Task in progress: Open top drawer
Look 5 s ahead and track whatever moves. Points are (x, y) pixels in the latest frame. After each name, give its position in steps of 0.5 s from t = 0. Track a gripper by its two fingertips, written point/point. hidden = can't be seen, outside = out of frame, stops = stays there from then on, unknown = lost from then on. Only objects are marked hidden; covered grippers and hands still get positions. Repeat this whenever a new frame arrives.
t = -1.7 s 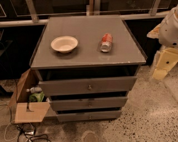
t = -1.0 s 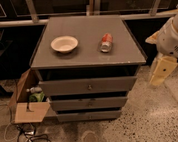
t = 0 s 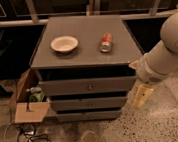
robot gripper: (135, 108)/(129, 65) (134, 111)/(128, 71) (133, 115)/(128, 76) (126, 109)/(124, 78) (124, 107)/(123, 77) (123, 102)/(122, 73) (121, 102)/(120, 72) (121, 107)/(120, 76) (120, 117)/(118, 83) (118, 121)/(117, 85) (115, 131)/(114, 91)

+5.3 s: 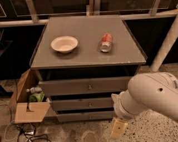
robot gripper: (113, 139)/(112, 95) (112, 135)/(111, 93) (107, 124)/(108, 87) (107, 119)/(108, 84) (107, 115)/(108, 81) (107, 110)/(108, 78) (107, 106)/(109, 76) (107, 107)/(109, 76) (107, 107)/(110, 76) (107, 106)/(110, 76) (107, 102)/(110, 76)

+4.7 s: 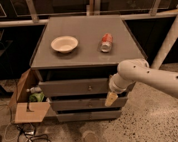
robot gripper: (107, 106)/(110, 76) (107, 100)/(110, 76) (107, 95)/(110, 76) (107, 92)/(110, 77) (107, 91)/(110, 77) (107, 91)/(110, 78) (107, 90)/(110, 78) (107, 90)/(109, 79) (107, 89)/(109, 80) stops

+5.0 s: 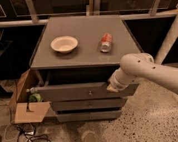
gray top drawer: (88, 86) (88, 86) (88, 86) (88, 86) (88, 86) (88, 86) (88, 87) (88, 87) (89, 89) (89, 91) (89, 93)
robot gripper: (107, 89)/(108, 81) (107, 95)/(109, 79) (108, 102)/(110, 77) (110, 107)/(112, 77) (114, 110)/(116, 80) (115, 111)/(117, 80) (116, 112)/(118, 81) (116, 112)/(118, 81) (116, 114)/(118, 83) (118, 118)/(118, 86) (119, 122)/(119, 89)

